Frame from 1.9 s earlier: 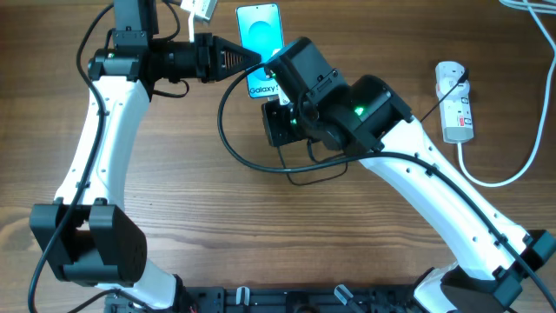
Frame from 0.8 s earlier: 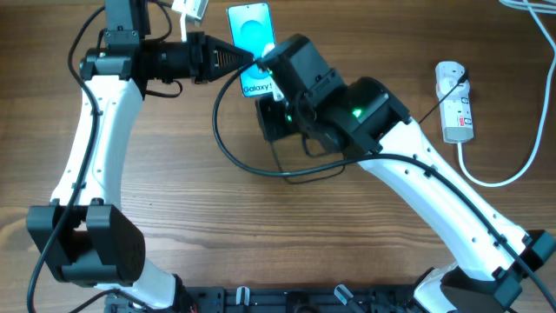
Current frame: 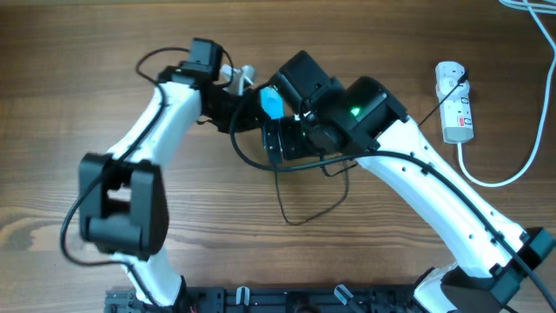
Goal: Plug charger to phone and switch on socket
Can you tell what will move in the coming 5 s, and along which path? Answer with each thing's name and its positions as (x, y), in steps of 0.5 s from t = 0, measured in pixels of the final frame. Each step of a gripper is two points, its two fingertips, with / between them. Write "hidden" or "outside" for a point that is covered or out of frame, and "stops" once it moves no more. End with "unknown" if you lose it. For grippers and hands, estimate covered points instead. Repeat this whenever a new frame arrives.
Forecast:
blue-screen Galaxy smartphone: (275, 114) (281, 127) (279, 129) (278, 133) stops
robot's left gripper: (270, 122)/(270, 122) (280, 131)/(280, 131) (278, 134)/(281, 133) (262, 140)/(279, 136) (193, 120)/(231, 105) (166, 122)/(209, 106) stops
robot's right gripper: (274, 146)/(323, 137) (272, 160)/(319, 153) (270, 158)/(318, 154) (272, 160)/(320, 156) (365, 113)/(412, 126) (505, 69)/(543, 102) (483, 99)/(523, 118) (470, 101)/(505, 119) (464, 102)/(497, 120) (473, 98)/(505, 122) (464, 90)/(510, 113)

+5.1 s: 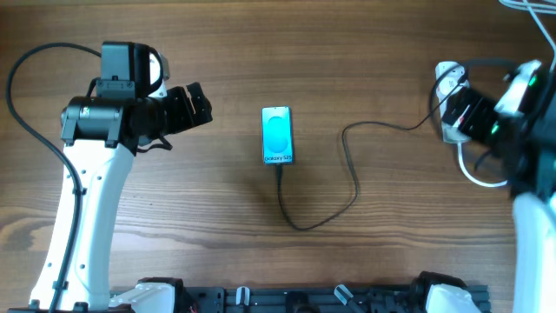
robot's left gripper: (166, 122)/(209, 107) (165, 122)/(209, 106) (165, 122)/(209, 106) (165, 122)/(209, 107) (166, 122)/(209, 107) (165, 122)/(209, 107) (166, 122)/(209, 107) (165, 122)/(209, 107) (165, 122)/(209, 107) (165, 122)/(208, 107) (165, 168)/(207, 155)
robot's right gripper: (448, 102)/(494, 123) (439, 144)/(484, 163) (429, 178)/(466, 205) (436, 166)/(479, 188) (402, 160)/(451, 154) (395, 159)/(442, 152) (398, 161)/(446, 157) stops

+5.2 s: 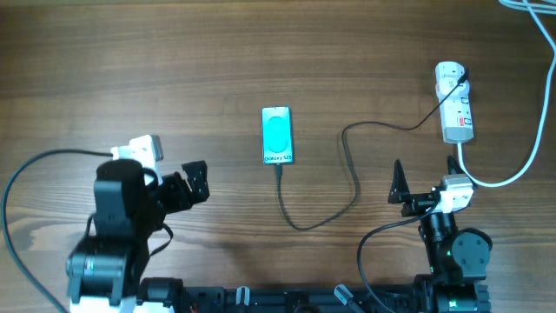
robot's left gripper: (161, 174)/(204, 164) (161, 180)/(204, 178) (161, 159)/(205, 164) (155, 155)/(199, 161) (157, 165)/(201, 167) (146, 165)/(194, 167) stops

